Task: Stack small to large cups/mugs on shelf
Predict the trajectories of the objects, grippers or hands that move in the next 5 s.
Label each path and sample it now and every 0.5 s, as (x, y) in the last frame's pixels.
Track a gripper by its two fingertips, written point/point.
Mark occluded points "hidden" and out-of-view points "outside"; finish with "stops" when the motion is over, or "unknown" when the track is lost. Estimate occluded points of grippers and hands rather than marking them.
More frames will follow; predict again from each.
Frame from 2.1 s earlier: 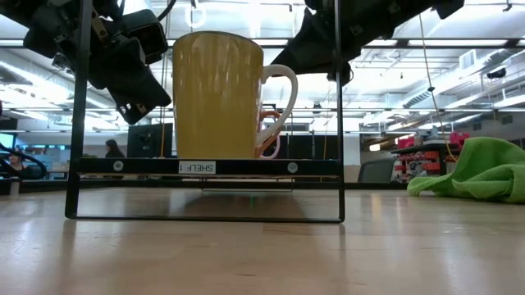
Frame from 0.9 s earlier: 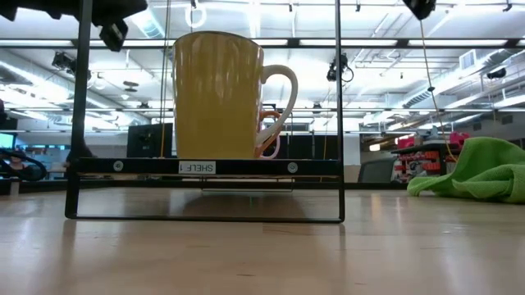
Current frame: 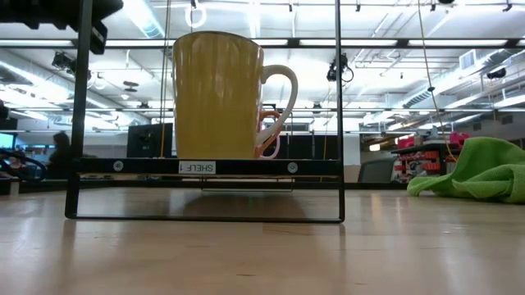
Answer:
robot's left gripper: (124, 6)/(123, 4) outside outside outside outside (134, 22)/(133, 21) (136, 44)/(136, 43) (139, 47)/(138, 45) (141, 63)/(141, 62) (141, 76)/(141, 75) (141, 76)/(141, 75)
robot's right gripper: outside outside outside outside outside outside outside outside outside (485, 11)/(482, 13) (485, 12)/(482, 13)

